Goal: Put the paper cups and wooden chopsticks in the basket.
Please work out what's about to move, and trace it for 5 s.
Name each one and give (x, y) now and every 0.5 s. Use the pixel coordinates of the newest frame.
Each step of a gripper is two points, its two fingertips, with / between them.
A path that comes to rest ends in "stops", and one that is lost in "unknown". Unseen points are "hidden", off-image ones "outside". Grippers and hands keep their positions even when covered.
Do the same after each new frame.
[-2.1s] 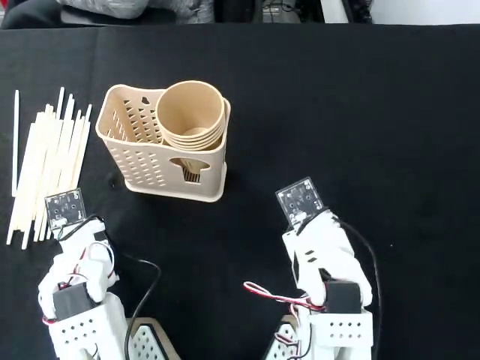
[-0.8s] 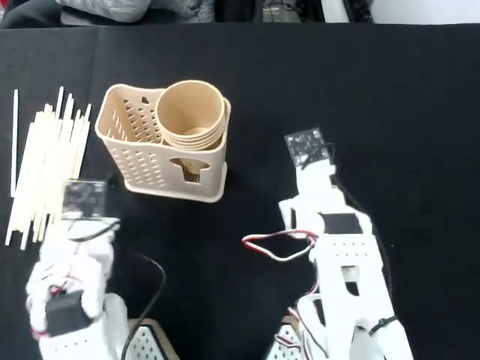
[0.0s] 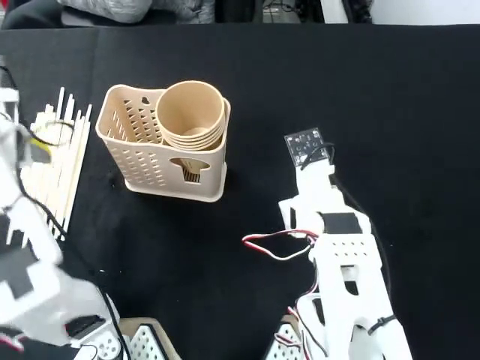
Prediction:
wooden chopstick: (29, 173) (29, 173) (23, 173) (18, 174) (1, 187) (4, 112) (85, 78) (106, 59) (113, 53) (83, 133) (43, 233)
wooden chopstick: (33, 171) (33, 171) (27, 172) (22, 173) (4, 187) (6, 111) (87, 78) (108, 59) (115, 53) (82, 137) (40, 243)
wooden chopstick: (16, 142) (16, 142) (11, 144) (6, 146) stops
wooden chopstick: (35, 175) (35, 175) (30, 174) (25, 174) stops
left gripper: (15, 154)/(45, 148) (9, 132)/(34, 124) (11, 139)/(27, 135) (13, 147)/(20, 146) outside outside (84, 34)/(92, 31) (94, 31)/(102, 29) (102, 29)/(110, 27) outside outside

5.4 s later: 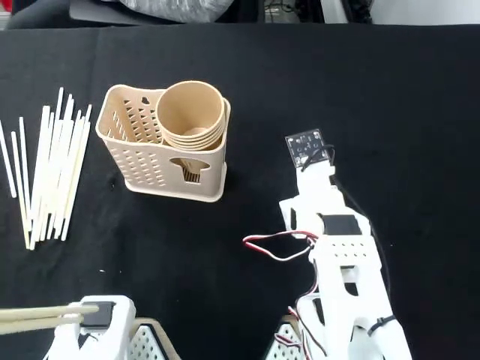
wooden chopstick: (11, 313) (46, 209) (80, 105) (104, 80) (121, 106) (131, 122) stops
wooden chopstick: (6, 328) (44, 218) (82, 108) (111, 80) (135, 106) (149, 121) stops
left gripper: outside outside (65, 4)/(75, 1) (73, 14)/(90, 8) (87, 31)/(114, 19) (95, 41)/(128, 25) outside outside (1, 150)/(18, 142) (1, 152)/(16, 146) (1, 147)/(13, 141)

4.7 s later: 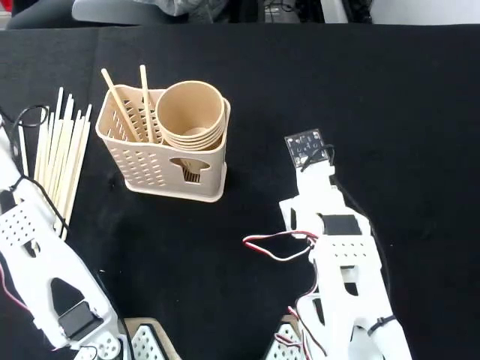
wooden chopstick: (20, 190) (20, 190) hidden hidden (25, 191) (11, 195) hidden hidden hidden (1, 196) (1, 196)
left gripper: (0, 154)/(15, 148) (1, 142)/(12, 137) (5, 146)/(17, 140) (8, 149)/(22, 144) (15, 148)/(25, 144) (0, 129)/(2, 124) (0, 138)/(3, 132) (0, 146)/(5, 140) (0, 150)/(9, 143) outside outside

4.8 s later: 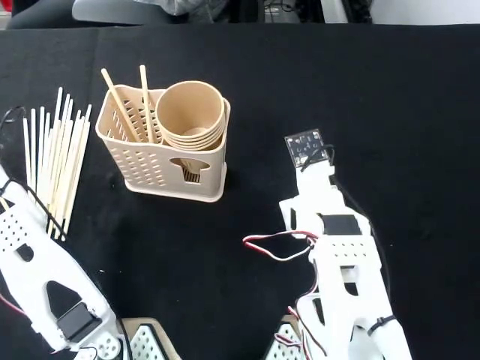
wooden chopstick: (1, 165) (1, 165) (1, 167) hidden hidden (33, 87) (73, 80) (115, 83) (156, 120) (161, 122) (161, 122)
left gripper: outside (0, 157)/(6, 151) (0, 156)/(3, 152) outside outside (28, 85)/(36, 82) (61, 63)/(68, 60) (91, 53)/(102, 49) (82, 89)/(109, 80) (0, 120)/(12, 110) outside

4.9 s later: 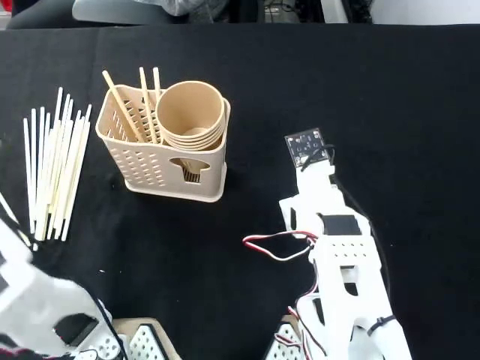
wooden chopstick: (1, 196) hidden hidden hidden (34, 128) (48, 121) (62, 128) (56, 104) (79, 78) (113, 103) (123, 125)
left gripper: outside outside outside outside (19, 84)/(27, 81) (34, 70)/(42, 67) (48, 74)/(56, 71) (35, 51)/(43, 47) (49, 30)/(57, 27) (68, 51)/(91, 42) (51, 84)/(81, 72)

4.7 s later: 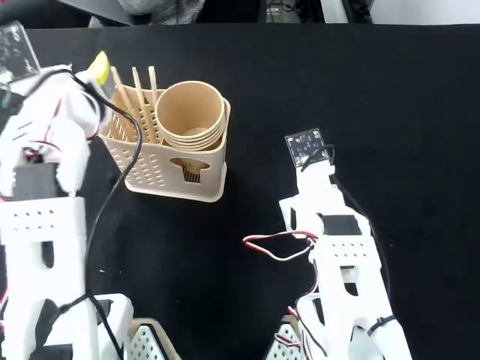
wooden chopstick: (148, 122) (141, 123) (135, 123) stops
wooden chopstick: (158, 121) (148, 121) (138, 121) stops
wooden chopstick: (122, 122) (124, 127) (126, 131) stops
left gripper: (69, 65)/(103, 51) (38, 97)/(67, 86) (7, 129)/(31, 121) (19, 146)/(41, 139) (21, 146)/(33, 141) (16, 146)/(28, 141) (12, 146)/(23, 141) (8, 146)/(18, 142) (4, 147)/(14, 142) (2, 147)/(12, 143) (6, 148)/(16, 143)

